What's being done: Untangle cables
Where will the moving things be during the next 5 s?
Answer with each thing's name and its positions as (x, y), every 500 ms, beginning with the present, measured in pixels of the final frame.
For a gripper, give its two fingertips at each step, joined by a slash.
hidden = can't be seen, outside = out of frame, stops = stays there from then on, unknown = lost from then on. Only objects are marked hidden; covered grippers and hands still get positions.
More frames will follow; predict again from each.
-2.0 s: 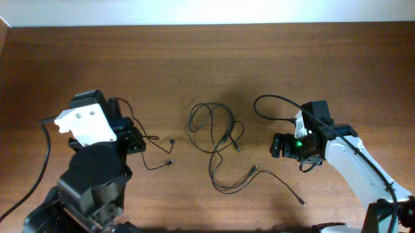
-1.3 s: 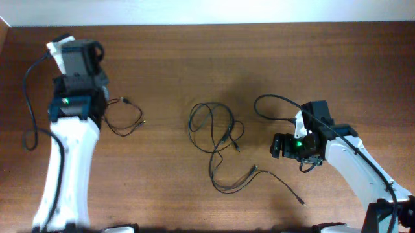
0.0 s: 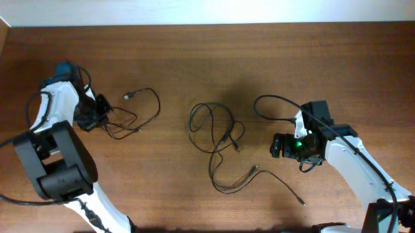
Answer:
thick black cable: (219, 142) (219, 142) (219, 142) (219, 142) (220, 143) (220, 143) (220, 143) (220, 143) (220, 143) (221, 139) (222, 133)
robot's left gripper: (106, 120)/(106, 120) (134, 93)/(150, 85) (198, 109)/(214, 105) (200, 111)/(216, 107) (204, 104)/(221, 99) (205, 111)/(219, 107) (204, 114)/(215, 107) (204, 111)/(216, 102) (212, 108)/(213, 107) (223, 97)/(223, 97) (249, 99)/(249, 99)

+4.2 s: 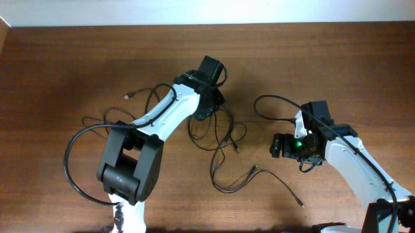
long thin black cable: (236, 154) (238, 151) (231, 152) (217, 157) (194, 131) (148, 98) (137, 91) (137, 83) (145, 98) (160, 134) (165, 148)
thick black cable: (220, 143) (221, 136) (221, 136) (217, 145) (213, 154) (213, 149) (210, 149) (206, 148) (211, 143) (219, 137) (219, 137)
robot's left gripper: (213, 108)/(213, 108) (227, 94)/(227, 94) (248, 105)/(248, 105) (227, 142)/(227, 142) (220, 86)/(220, 86) (130, 37)/(130, 37) (82, 5)/(82, 5) (111, 11)/(111, 11) (112, 37)/(112, 37) (164, 64)/(164, 64) (173, 104)/(173, 104)
robot's right gripper: (272, 150)/(299, 156) (272, 150)/(299, 156) (272, 150)/(299, 156) (272, 150)/(299, 156) (272, 150)/(299, 156) (272, 150)/(299, 156) (252, 145)/(261, 151) (201, 146)/(211, 157) (220, 150)/(221, 151) (290, 148)/(290, 148) (242, 124)/(258, 127)

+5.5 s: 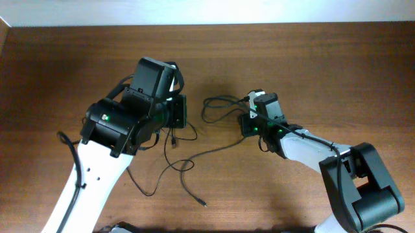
long thin black cable: (165, 154) (165, 154) (173, 145) (214, 99) (218, 120) (219, 126) (224, 121) (220, 110) (209, 117) (211, 129) (211, 129)
thick black cable: (219, 137) (221, 137) (232, 136) (279, 136) (294, 135) stops
robot's left gripper: (175, 106)/(175, 106) (176, 106)/(176, 106) (176, 104)/(176, 104) (214, 22)/(214, 22) (202, 95)/(202, 95) (217, 113)/(228, 117) (225, 132)/(232, 136) (218, 75)/(218, 75) (202, 109)/(202, 109) (193, 128)/(214, 133) (198, 129)/(224, 135)
robot's right gripper: (239, 118)/(251, 116) (244, 116)/(252, 114) (286, 124)/(286, 124) (347, 127)/(349, 129) (329, 125)/(342, 132) (327, 124)/(342, 132) (324, 123)/(339, 131) stops

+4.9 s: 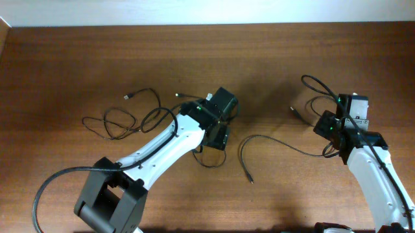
long thin black cable: (211, 129) (211, 129) (212, 129) (213, 129) (210, 126) (153, 88) (139, 97) (139, 103) stops
robot's left gripper: (196, 133)/(219, 139) (205, 123)/(226, 128) (209, 117)/(226, 121) (212, 123)/(227, 127) (221, 123)/(221, 123) (154, 50)/(154, 50) (127, 90)/(144, 90) (132, 78)/(146, 80) (150, 95)/(150, 95) (127, 68)/(158, 66) (127, 68)/(159, 66)
robot's right gripper: (323, 121)/(340, 130) (322, 121)/(339, 130) (322, 121)/(339, 129) (322, 121)/(339, 129) (322, 121)/(339, 129) (322, 120)/(339, 129) (322, 120)/(338, 129) (321, 120)/(338, 129) (321, 120)/(338, 129) (311, 115)/(338, 129) (292, 130)/(312, 138)

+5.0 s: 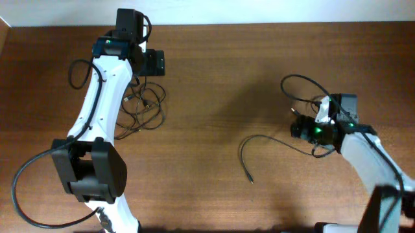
thick black cable: (294, 135) (294, 136) (292, 140) (289, 145) (285, 150) (278, 156) (270, 162) (270, 164) (270, 164) (269, 162) (270, 154)
robot's right gripper: (292, 128)/(311, 135) (289, 113)/(303, 111) (283, 119)/(295, 116) (291, 120)/(296, 120) (273, 136)/(275, 136) (248, 151)/(251, 151) (235, 158)/(237, 157) (227, 161)/(242, 155) (244, 174)/(256, 168) (243, 153)/(245, 152) (246, 148)/(247, 147)

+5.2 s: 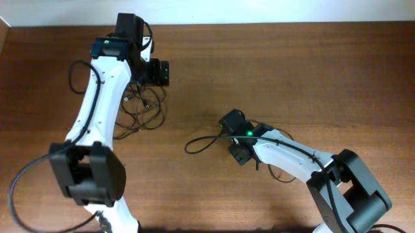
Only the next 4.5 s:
thick black cable: (270, 151) (272, 159) (276, 156) (277, 157) (276, 154) (269, 141) (263, 137) (259, 137) (253, 125) (229, 100)
robot's left gripper: (135, 80)/(166, 79) (114, 120)/(145, 106) (104, 131)/(131, 111) (105, 131)/(131, 110) (106, 129)/(134, 109) (108, 128)/(136, 109) (108, 128)/(136, 109) (109, 128)/(137, 109) (109, 127)/(137, 109) (112, 107)/(132, 95)
robot's right gripper: (246, 147)/(247, 147) (243, 154)/(254, 145) (249, 148)/(251, 146) (247, 157)/(259, 149) (251, 137)/(251, 136) (261, 150)/(264, 149) (270, 142)/(292, 140) (246, 147)/(264, 141) (254, 142)/(254, 142) (223, 81)/(223, 81)

